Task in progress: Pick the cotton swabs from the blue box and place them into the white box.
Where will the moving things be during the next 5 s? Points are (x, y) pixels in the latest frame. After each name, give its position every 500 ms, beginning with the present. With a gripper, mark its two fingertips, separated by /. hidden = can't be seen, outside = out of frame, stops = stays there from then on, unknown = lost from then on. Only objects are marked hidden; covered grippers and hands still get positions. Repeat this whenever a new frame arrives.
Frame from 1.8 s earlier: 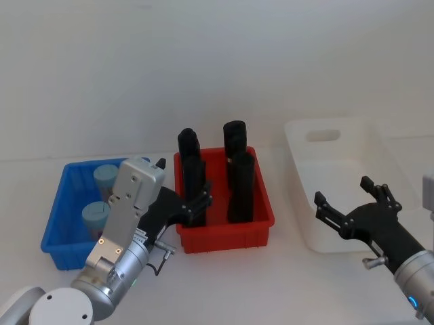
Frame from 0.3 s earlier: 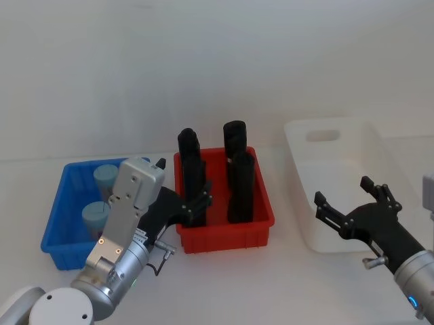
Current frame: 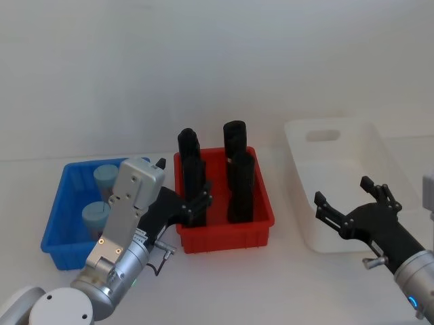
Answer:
robot's left gripper: (162, 164)/(206, 185) (160, 161)/(203, 181) (138, 159)/(180, 176) (95, 169)/(135, 179) (69, 185)/(109, 191) (65, 199)/(104, 203) (71, 203)/(109, 206) (70, 200)/(108, 204) (69, 195)/(108, 199) (74, 200)/(112, 205) (77, 206)/(112, 210)

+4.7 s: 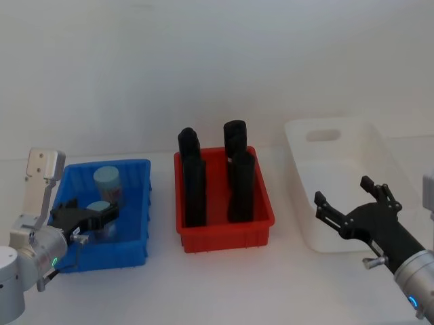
cotton swab jar with light blue lid: (102, 221) (104, 214) (107, 207) (113, 200) (134, 193) (155, 187) (171, 183) (177, 185) stops
robot's left gripper: (75, 204)/(113, 208) (80, 207)/(109, 211) (86, 200)/(112, 205) (95, 176)/(121, 184) (115, 161)/(139, 172) (141, 156)/(163, 170) (161, 156)/(181, 173) (167, 157)/(187, 175) stops
robot's right gripper: (318, 196)/(362, 181) (318, 196)/(362, 181) (318, 196)/(362, 181) (318, 196)/(362, 181) (318, 196)/(362, 181) (318, 196)/(362, 181) (318, 196)/(362, 181) (308, 200)/(351, 182) (267, 216)/(305, 190) (223, 227)/(257, 195) (198, 222)/(231, 188)

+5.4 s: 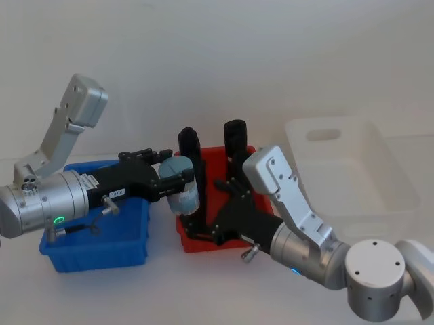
cotton swab jar with light blue lid: (179, 186) (179, 186) (177, 186) (180, 184) (201, 176) (241, 166) (295, 158) (361, 155) (387, 150) (388, 147) (374, 175)
robot's right gripper: (181, 219)/(213, 184) (163, 212)/(193, 178) (160, 201)/(180, 178) (160, 199)/(180, 176) (181, 188)/(202, 168) (218, 173)/(243, 156) (275, 163)/(304, 152) (342, 158)/(374, 152) (366, 153)/(396, 148) (368, 149)/(397, 144) (361, 155)/(388, 149)

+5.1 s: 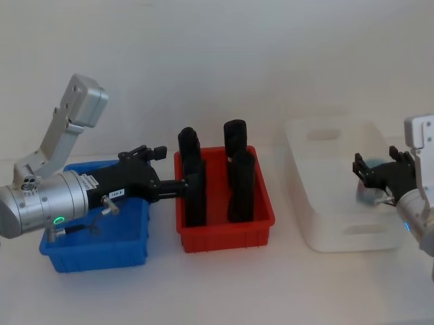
cotton swab jar with light blue lid: (371, 182) (345, 188) (324, 192) stops
robot's left gripper: (164, 154)/(193, 180) (164, 154)/(193, 180) (164, 154)/(193, 180) (164, 154)/(193, 180) (165, 157)/(198, 183) (166, 160)/(203, 185) (165, 162)/(206, 185) (163, 164)/(207, 185) stops
robot's right gripper: (359, 157)/(388, 150) (353, 159)/(393, 149) (365, 142)/(408, 134) (375, 133)/(420, 127) (359, 151)/(403, 142) (337, 175)/(381, 162) (319, 195)/(363, 180) (318, 196)/(362, 181) (318, 196)/(362, 181) (317, 197)/(361, 181) (309, 194)/(350, 176)

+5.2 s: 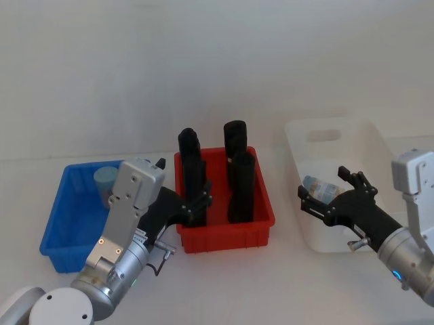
black roll of bags: (241, 188) (241, 188) (241, 188) (241, 188) (241, 187) (242, 180) (243, 169) (251, 144) (275, 132) (302, 127) (327, 145)
robot's right gripper: (301, 191)/(340, 171) (276, 185)/(309, 162) (250, 182)/(279, 157) (235, 178)/(262, 154) (227, 180)/(250, 158) (226, 176)/(238, 164) (231, 158)/(242, 149) (243, 127)/(254, 119) (262, 106)/(275, 99) (295, 106)/(309, 100) (321, 125)/(335, 120)

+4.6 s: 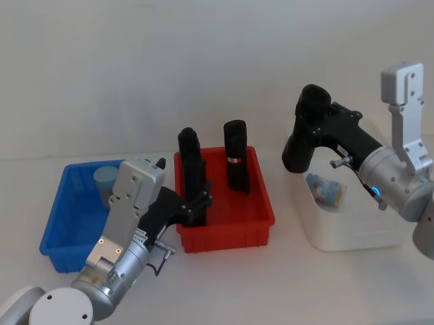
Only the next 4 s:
black roll of bags: (307, 129) (332, 150) (338, 177) (338, 189) (335, 190) stops
robot's right gripper: (300, 108)/(314, 102) (325, 128)/(339, 123) (336, 148)/(354, 143) (329, 157)/(364, 147) (328, 155)/(367, 143) stops

